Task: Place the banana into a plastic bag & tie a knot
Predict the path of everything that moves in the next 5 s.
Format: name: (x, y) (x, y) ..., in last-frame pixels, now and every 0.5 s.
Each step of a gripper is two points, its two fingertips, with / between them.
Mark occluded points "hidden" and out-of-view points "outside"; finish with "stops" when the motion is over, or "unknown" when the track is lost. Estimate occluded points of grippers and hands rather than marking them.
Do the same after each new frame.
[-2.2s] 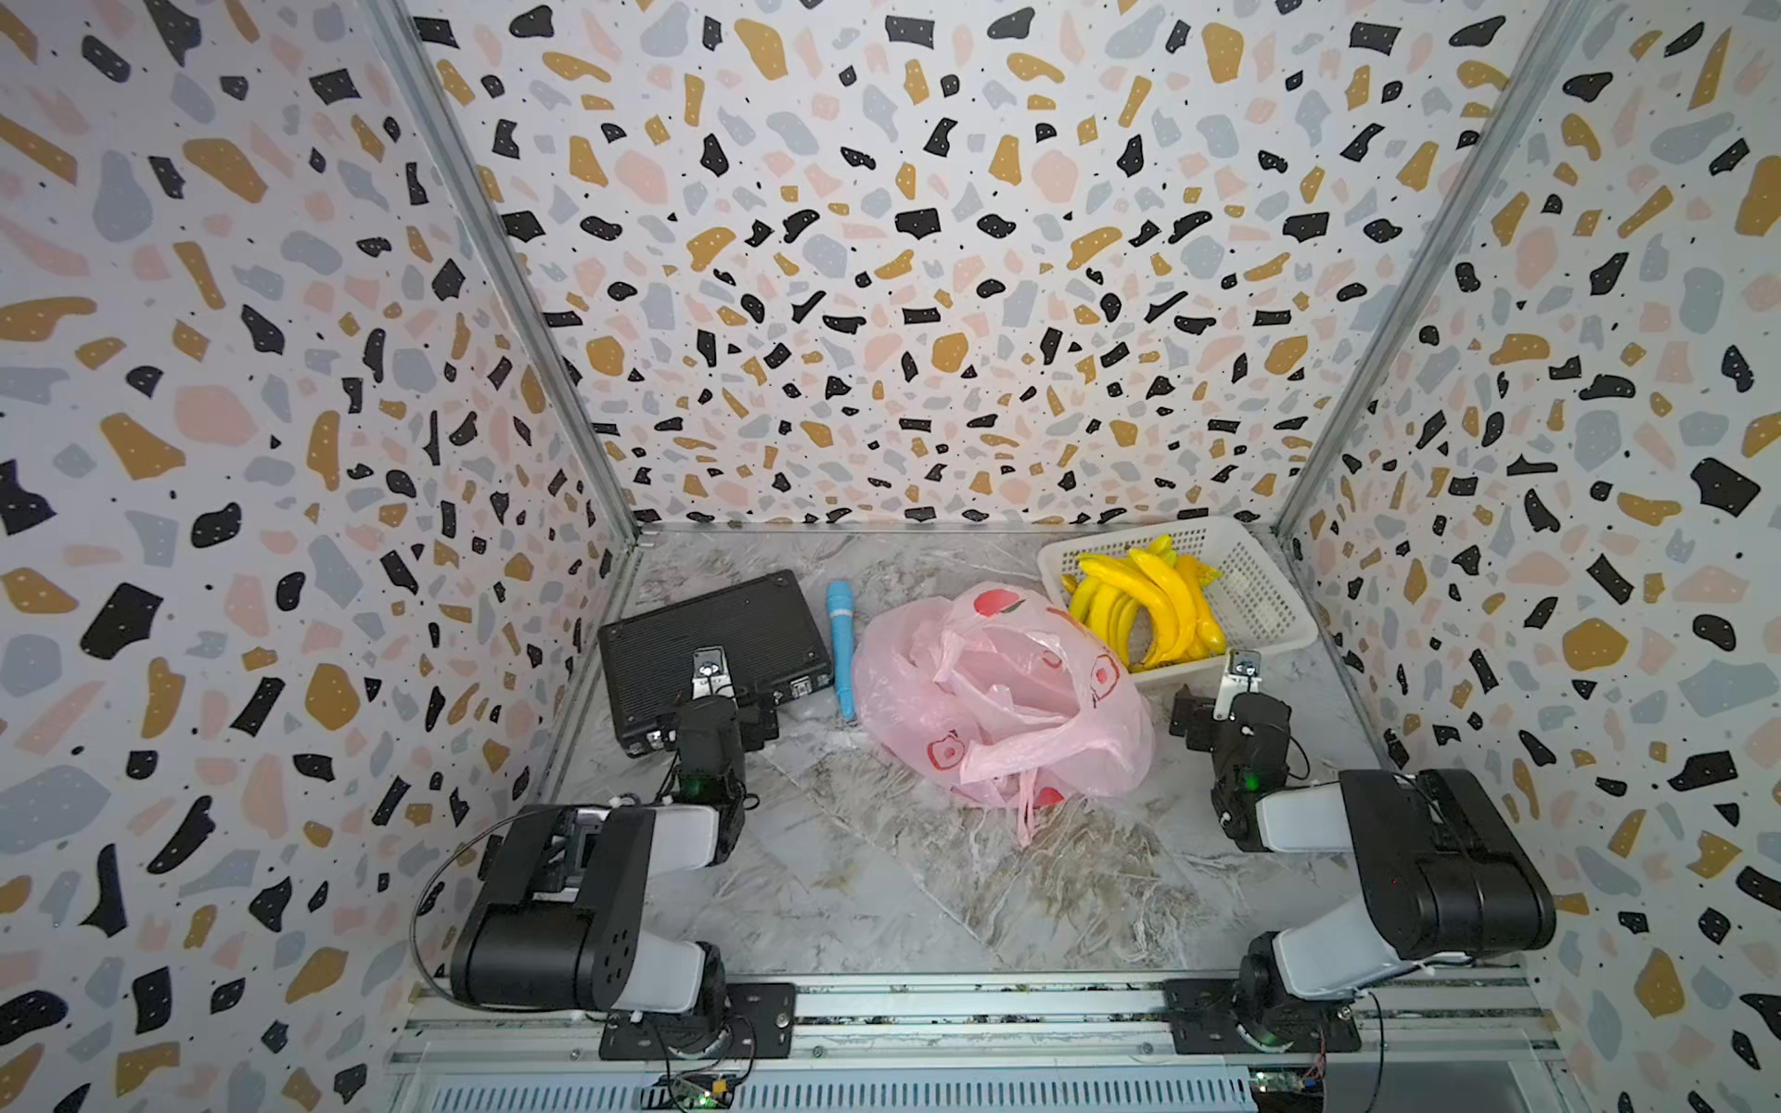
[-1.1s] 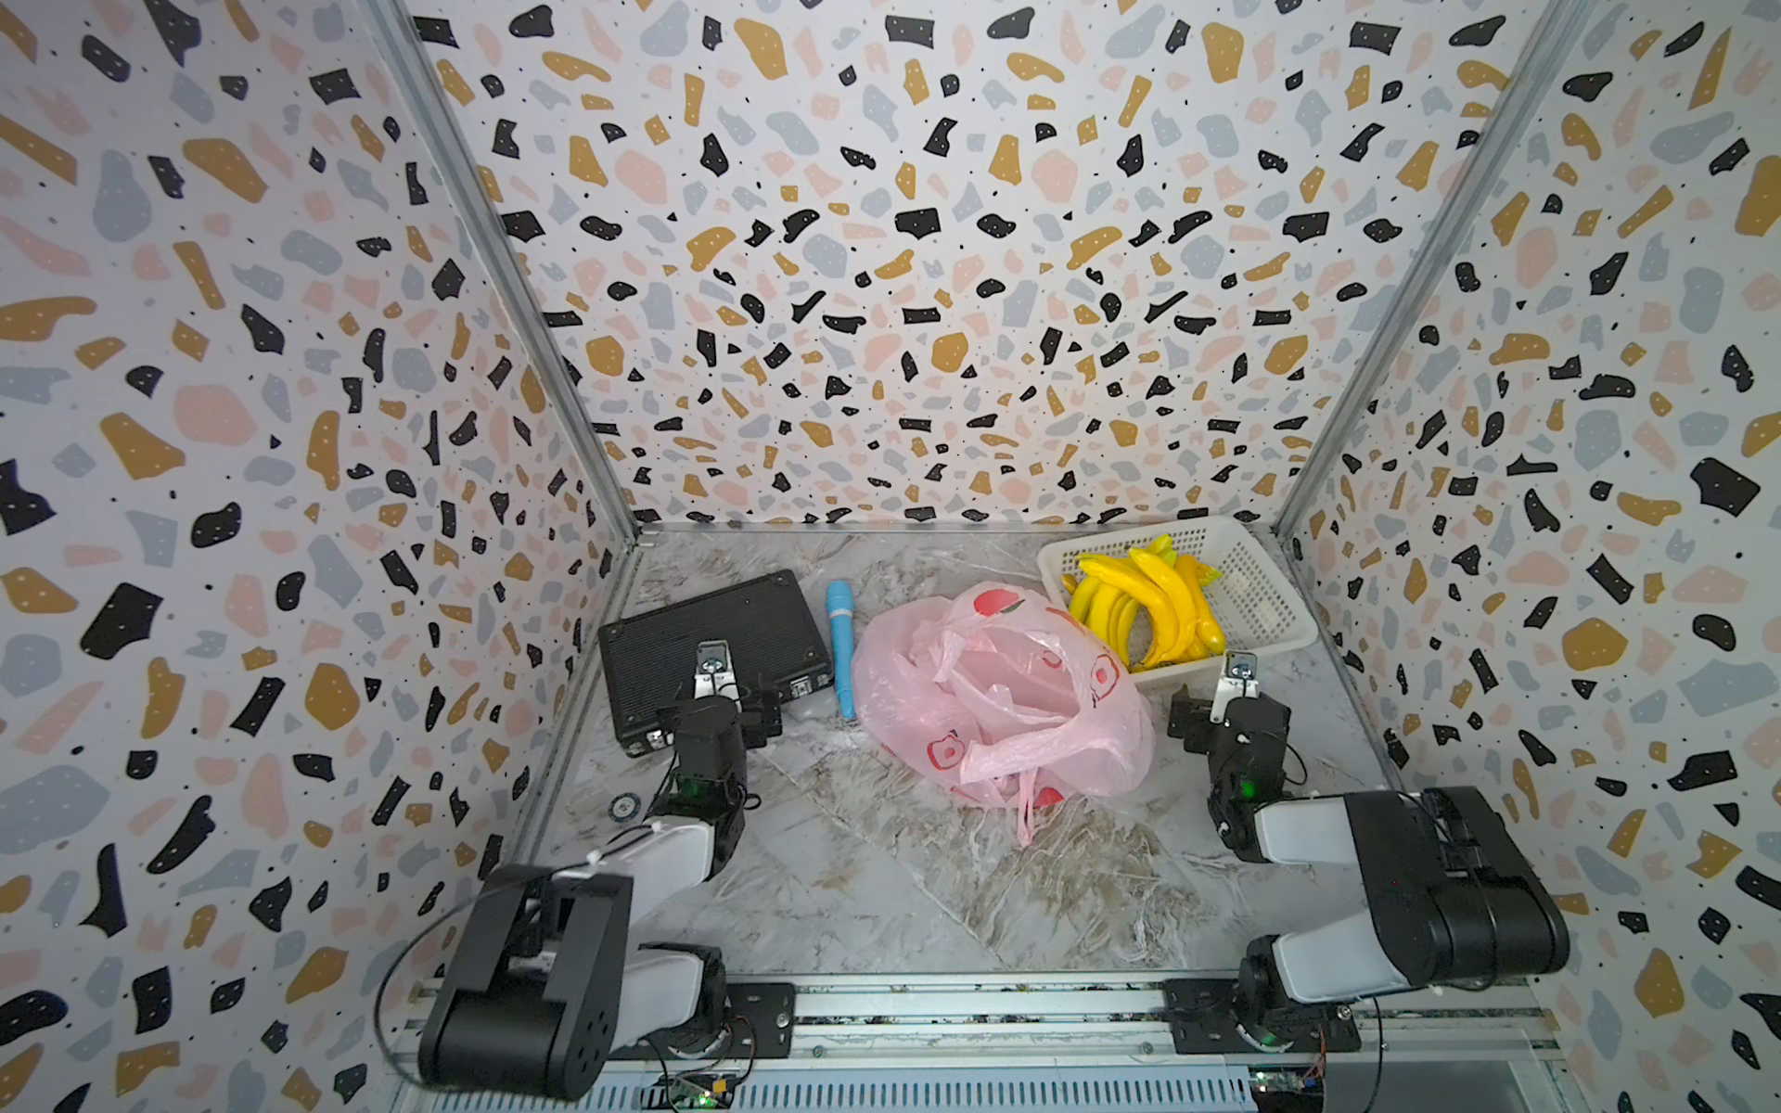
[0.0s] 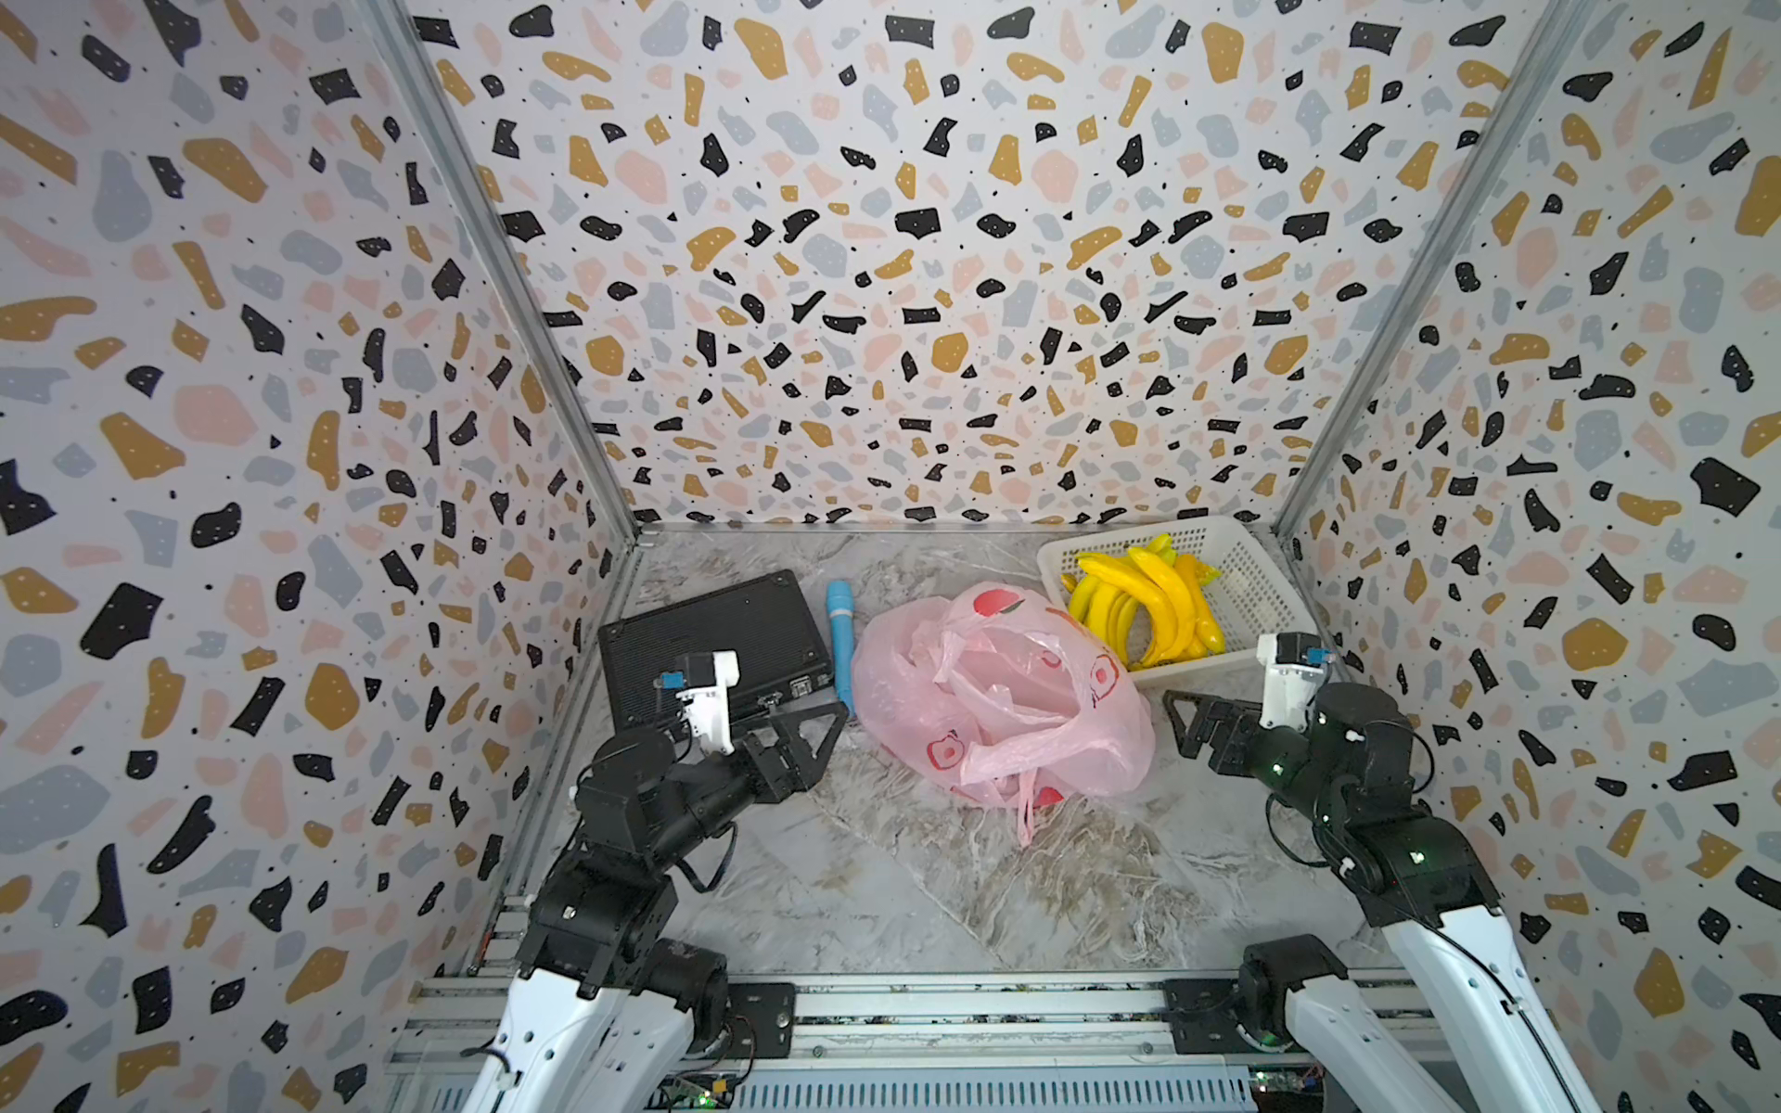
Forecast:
pink plastic bag: (999, 698) (999, 698) (999, 698) (1003, 698) (997, 690) (978, 676) (933, 672) stops
robot's left gripper: (797, 714)/(843, 705) (870, 730)/(934, 755) (891, 662)/(964, 699) (933, 609)/(971, 627) (925, 547)/(926, 548) (879, 496)/(881, 497) (843, 479)/(845, 479) (969, 544)/(971, 544) (980, 514)/(981, 514) (970, 506)/(971, 506) (945, 493)/(945, 493)
robot's right gripper: (1168, 696)/(1232, 707) (1156, 714)/(1223, 727) (1168, 711)/(1238, 726) (1176, 721)/(1248, 735) (1164, 716)/(1228, 726) (1156, 668)/(1211, 673) (1148, 652)/(1199, 656) (1087, 644)/(1134, 649) (1030, 632)/(1080, 622) (922, 644)/(971, 606) (887, 619)/(900, 608)

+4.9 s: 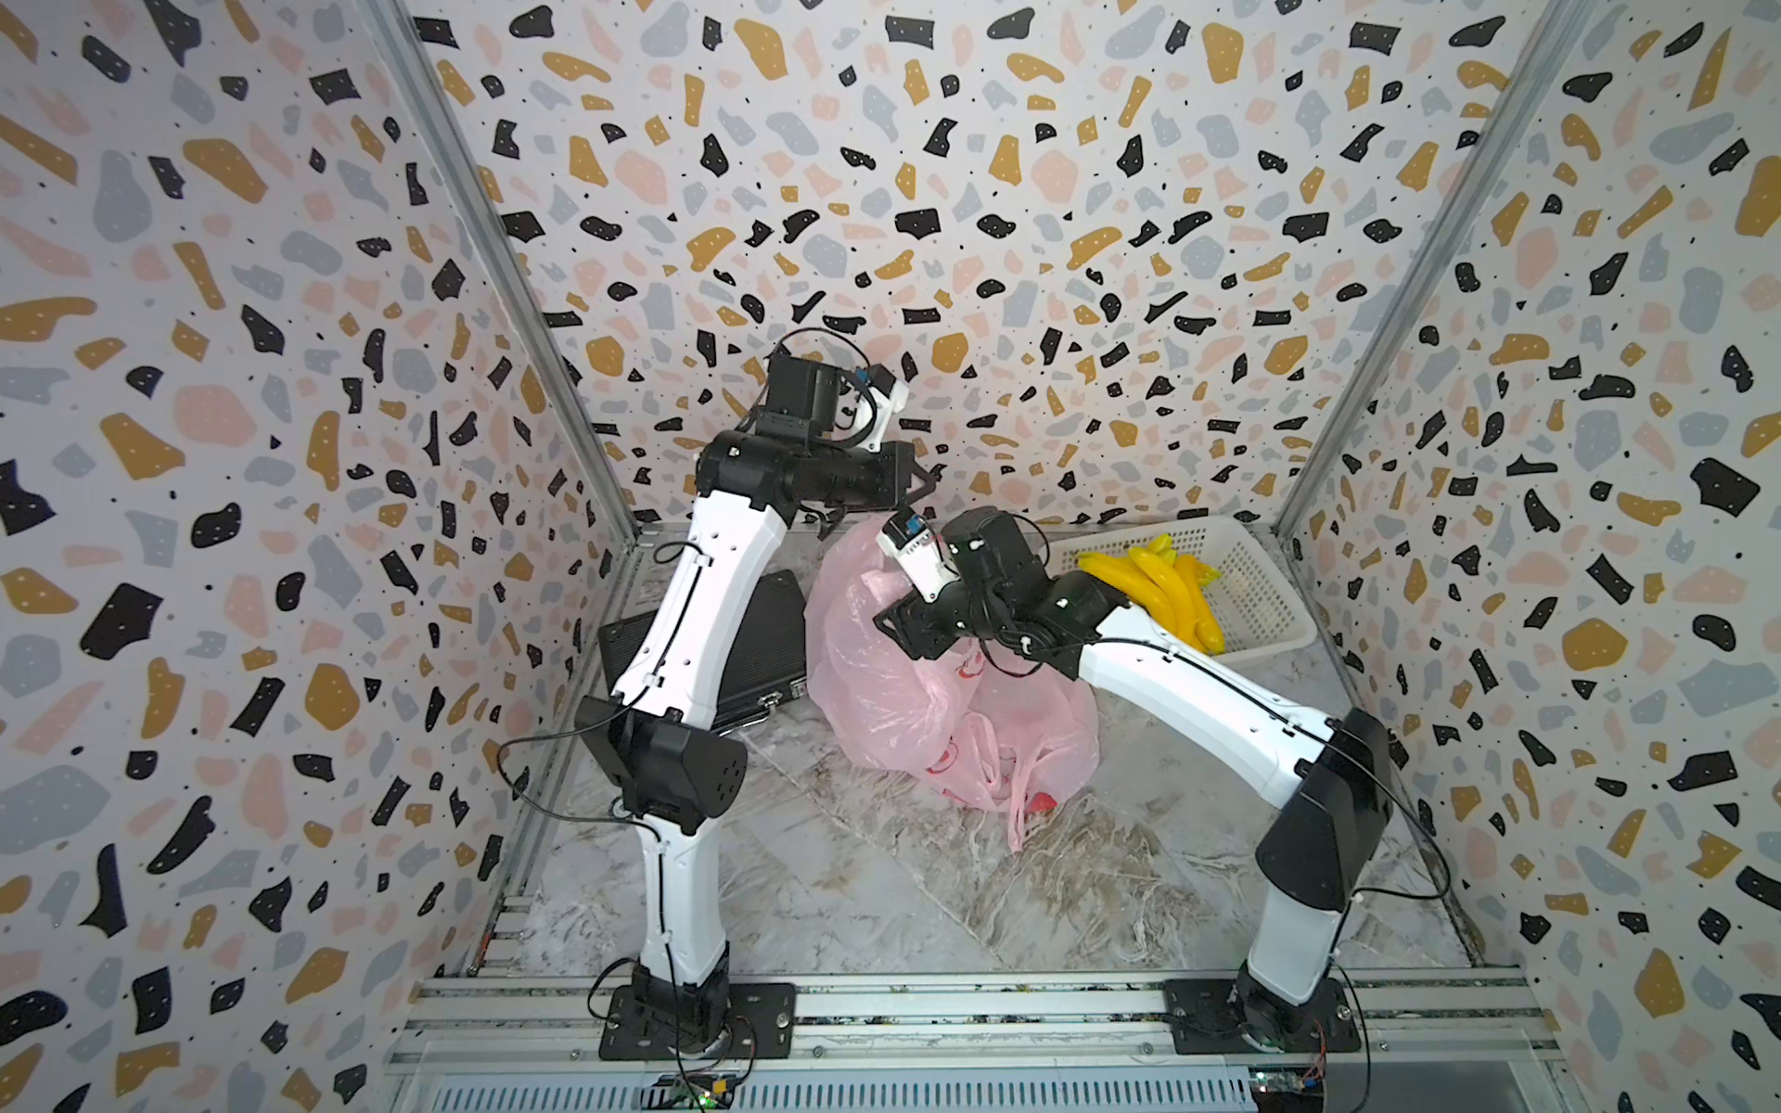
pink plastic bag: (938, 676) (937, 686) (935, 701) (949, 707) stops
small yellow banana bunch: (1158, 590) (1158, 590) (1158, 590) (1158, 590) (1158, 590) (1160, 584) (1165, 556) (1171, 529) (1146, 529) (1075, 570) (1005, 613)
robot's left gripper: (942, 488)/(943, 488) (953, 509)/(954, 509) (971, 527)/(972, 527) (991, 549)/(992, 549) (994, 544)/(995, 544) (992, 553)/(993, 553) stops
robot's right gripper: (876, 620)/(911, 592) (943, 660)/(944, 659) (1004, 698)/(1011, 695) (1045, 624)/(1105, 605) (1117, 572)/(1188, 578) (1118, 599)/(1183, 578) (1130, 596)/(1169, 578) (1151, 561)/(1192, 547) (1138, 538)/(1183, 534) (1043, 582)/(1086, 560) (1018, 595)/(1062, 566)

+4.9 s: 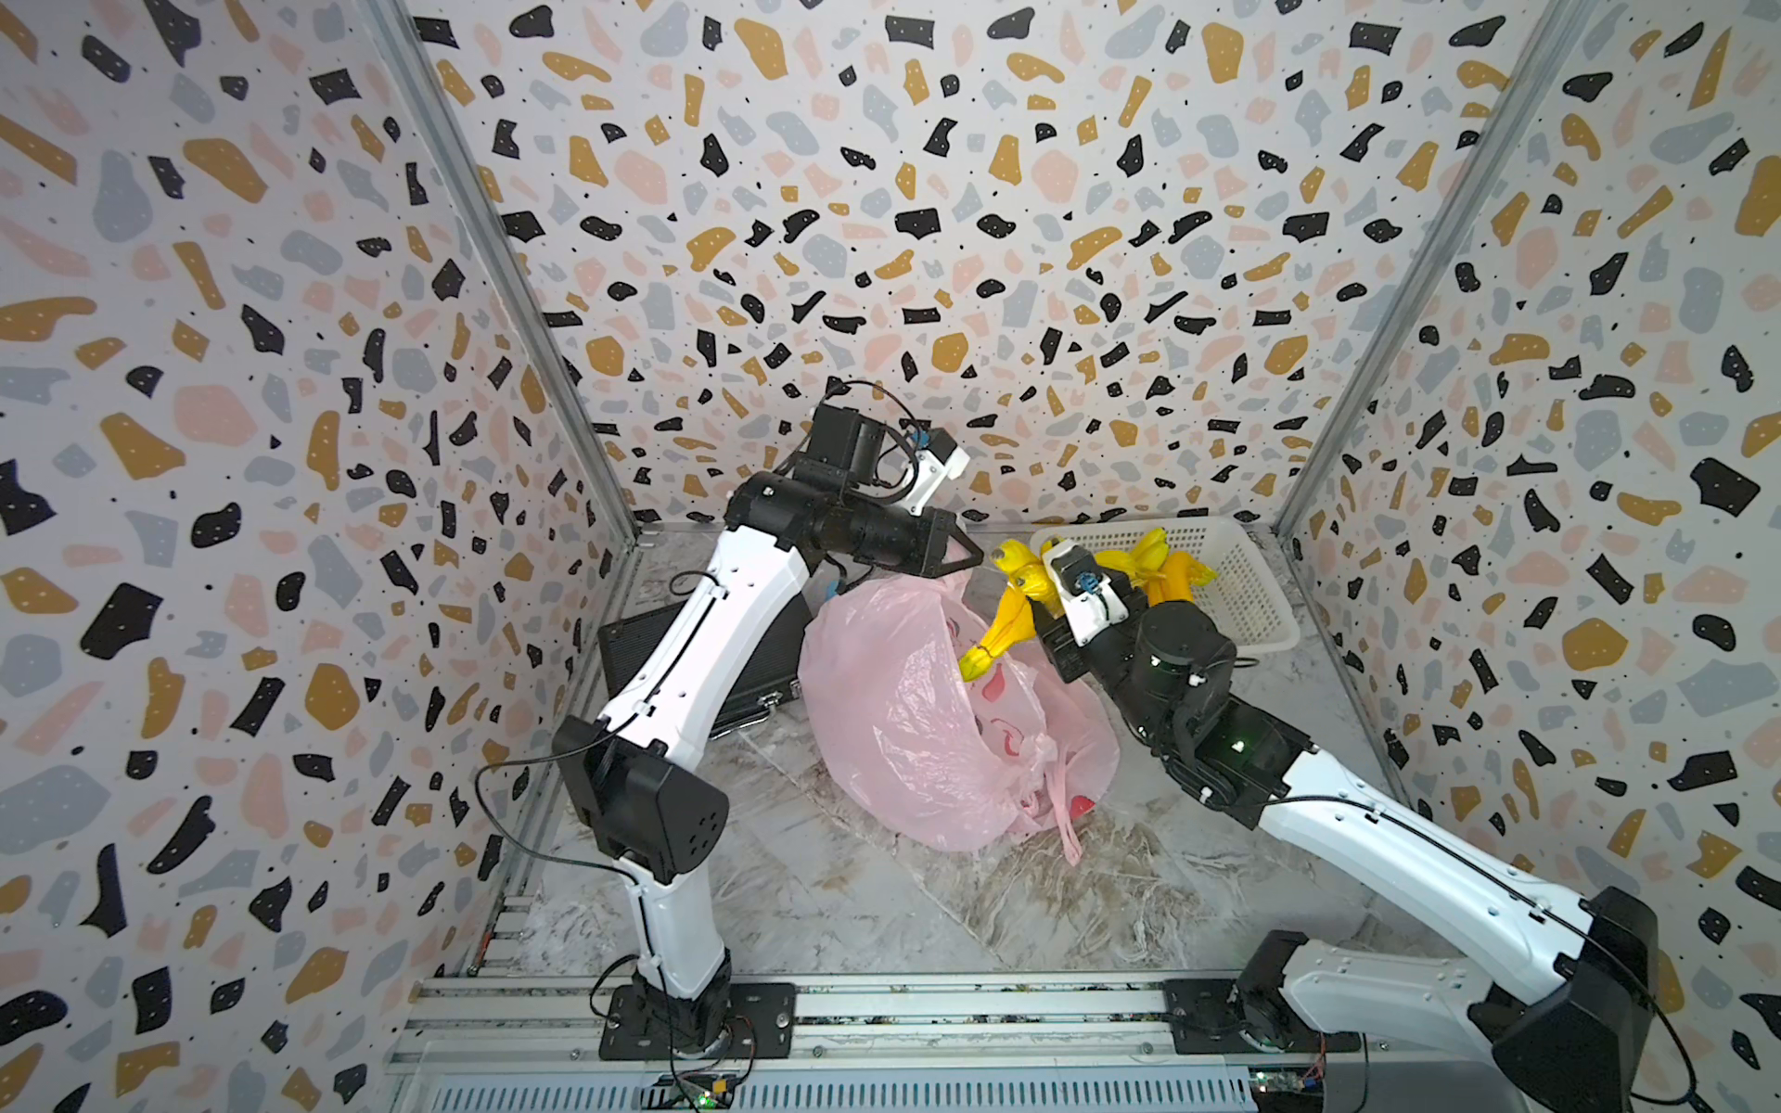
small yellow banana bunch: (1013, 607) (954, 651) (957, 665) (968, 671) (970, 675) (969, 686) (963, 693) stops
robot's right gripper: (1029, 588)/(1073, 562) (966, 647)/(1004, 612) (966, 665)/(1001, 630) (979, 674)/(1012, 647) (975, 684)/(1007, 660) (967, 697)/(1002, 670) (973, 671)/(1023, 640) (1092, 566)/(1164, 568) (1182, 592)/(1230, 604) (1160, 598)/(1195, 603) (1171, 600)/(1192, 603)

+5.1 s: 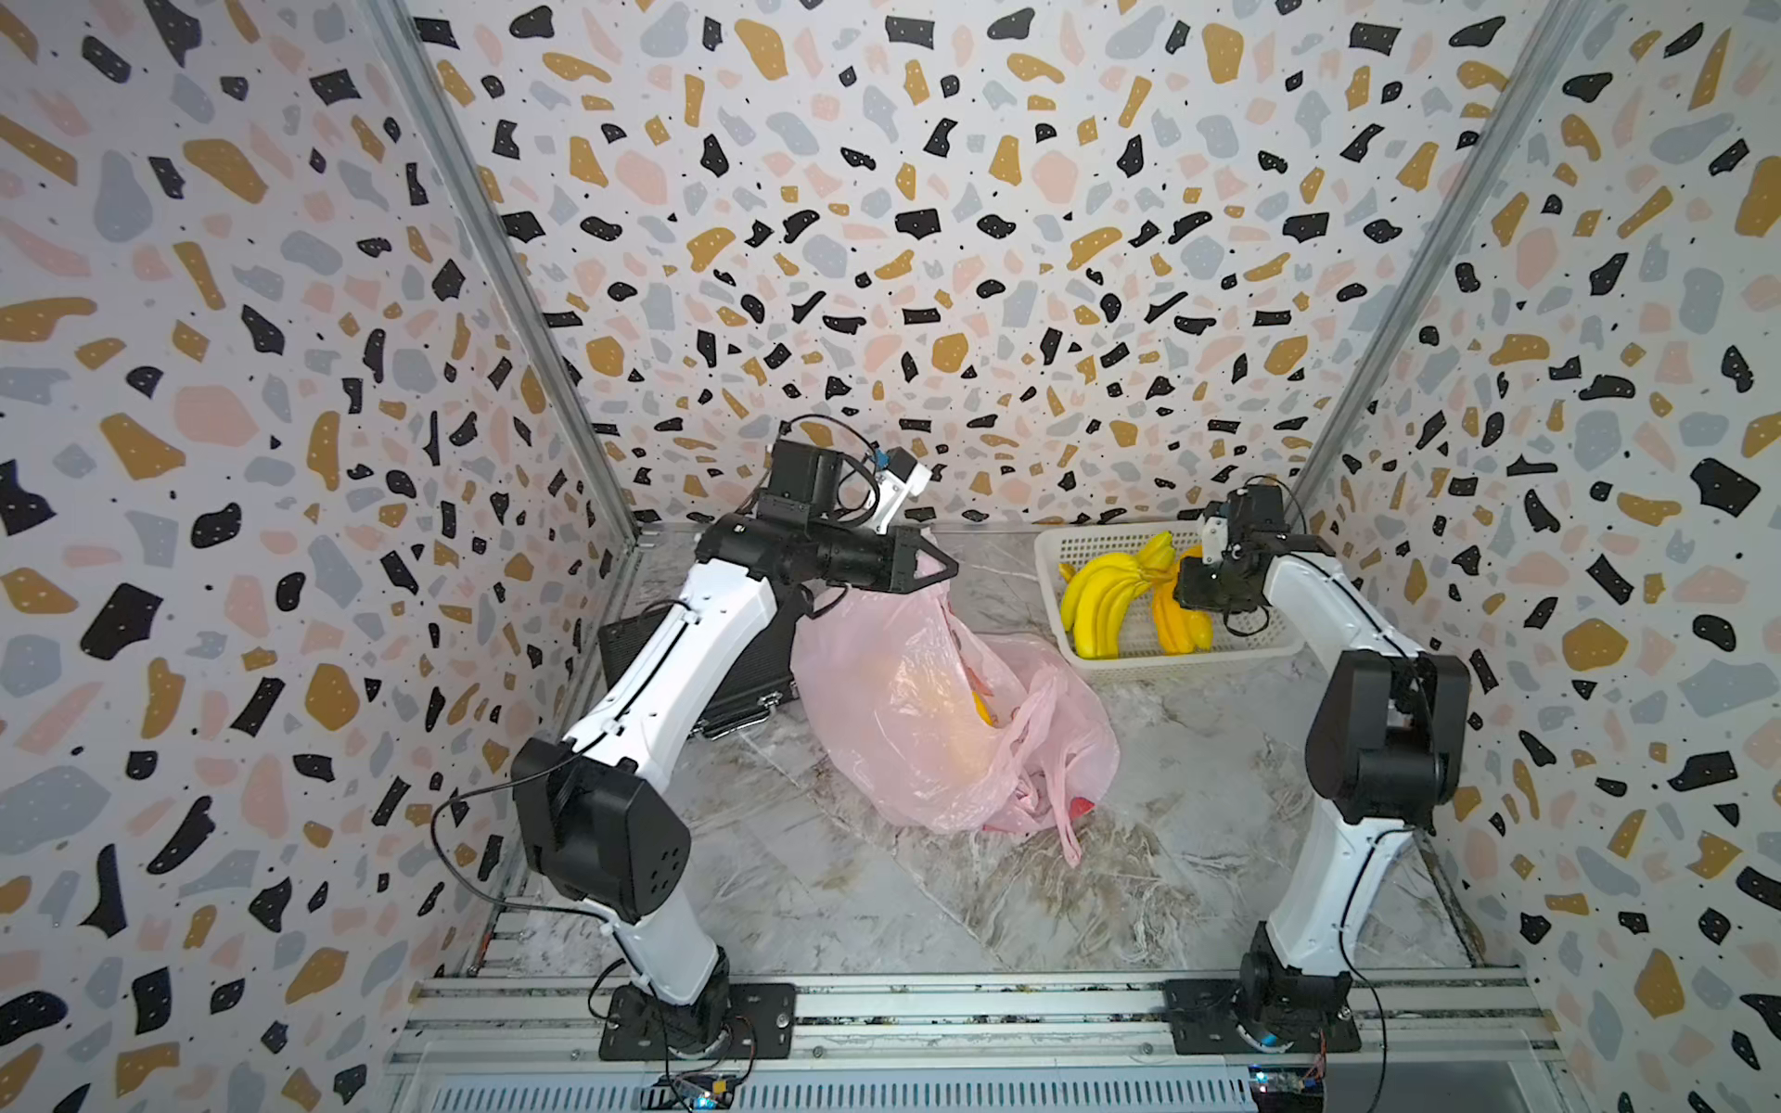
orange-yellow banana bunch: (1180, 607) (1146, 561) (1031, 583) (974, 603) (954, 632) (930, 648) (924, 676) (938, 654) (932, 668) (921, 682) (907, 696)
robot's left gripper: (957, 569)/(958, 569) (950, 569)/(951, 569) (936, 582)/(937, 582) (931, 587)/(932, 588) (935, 581)/(935, 581) (934, 574)/(935, 574) (933, 579)/(933, 579) stops
robot's right gripper: (1177, 596)/(1199, 599) (1151, 548)/(1175, 550) (1042, 605)/(1060, 594) (977, 654)/(996, 638) (962, 681)/(983, 662) (948, 719)/(968, 696) (943, 742)/(959, 717) (962, 720)/(981, 697) (955, 732)/(972, 709) (940, 746)/(953, 724) (926, 741)/(937, 718)

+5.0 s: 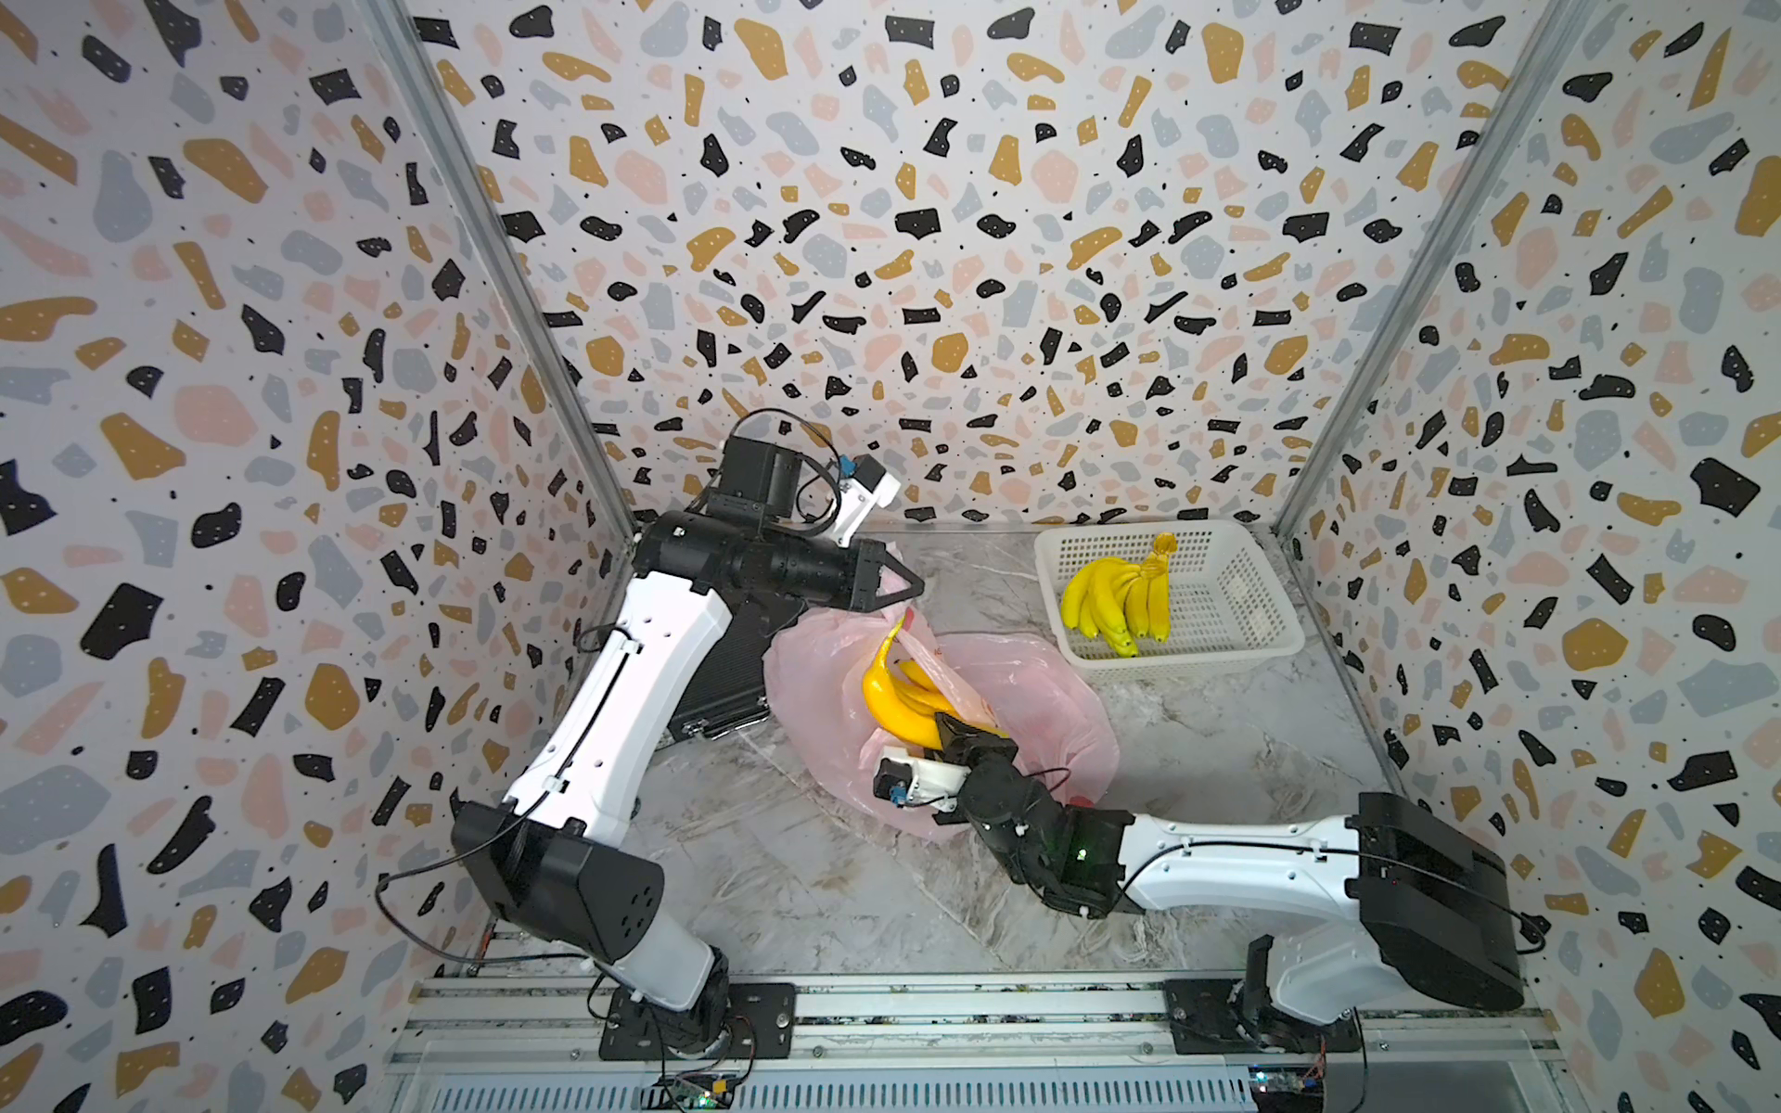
orange-yellow banana bunch: (907, 696) (907, 710) (908, 715) (912, 720) (916, 730) (920, 734) (921, 735) (911, 742) (881, 762) (927, 766) (957, 784)
robot's left gripper: (925, 590)/(926, 590) (920, 586)/(921, 586) (919, 587)/(919, 587) (918, 588)/(919, 588) (900, 580)/(901, 580) (874, 566)/(875, 566) (871, 565)/(872, 565) (867, 564)/(869, 564) (856, 555)/(856, 555) (833, 546)/(834, 546) (828, 579)/(830, 579)
robot's right gripper: (926, 741)/(937, 718) (928, 753)/(936, 730) (938, 746)/(947, 720) (918, 748)/(925, 721) (936, 727)/(979, 658) (934, 800)/(966, 732) (893, 809)/(917, 753) (901, 773)/(901, 772) (956, 662)/(957, 661) (980, 599)/(980, 598) (996, 597)/(997, 596)

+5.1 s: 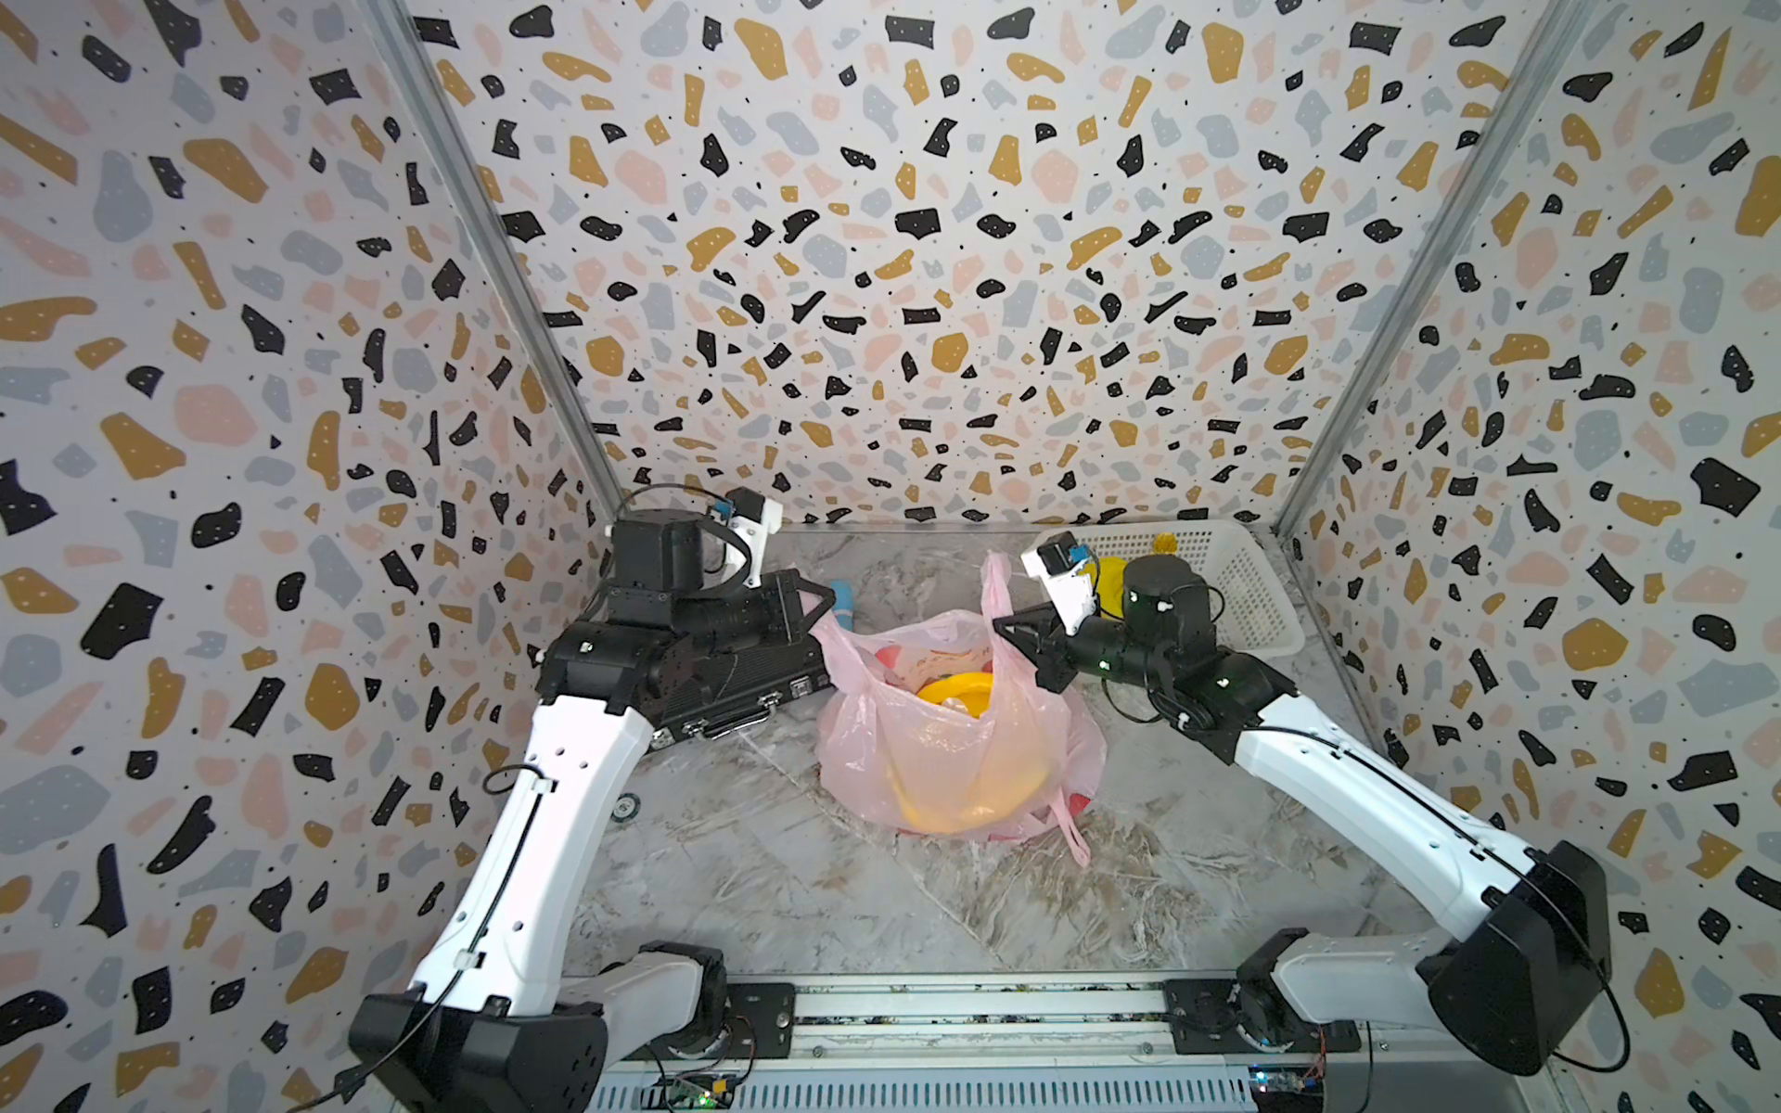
robot's left gripper: (831, 595)/(832, 595) (830, 594)/(831, 594) (826, 586)/(827, 585) (819, 595)/(820, 595) (817, 600)/(818, 600) (819, 601)/(820, 601) (821, 583)/(822, 583) (780, 584)/(842, 580) (782, 670)/(837, 676) (830, 629)/(875, 667) (854, 620)/(881, 652)
robot's right gripper: (993, 623)/(994, 621) (1035, 623)/(1093, 605) (1079, 678)/(1137, 681) (1037, 709)/(1090, 676) (986, 688)/(1020, 638) (979, 647)/(980, 646) (1011, 602)/(1011, 601) (1037, 601)/(1038, 601) stops

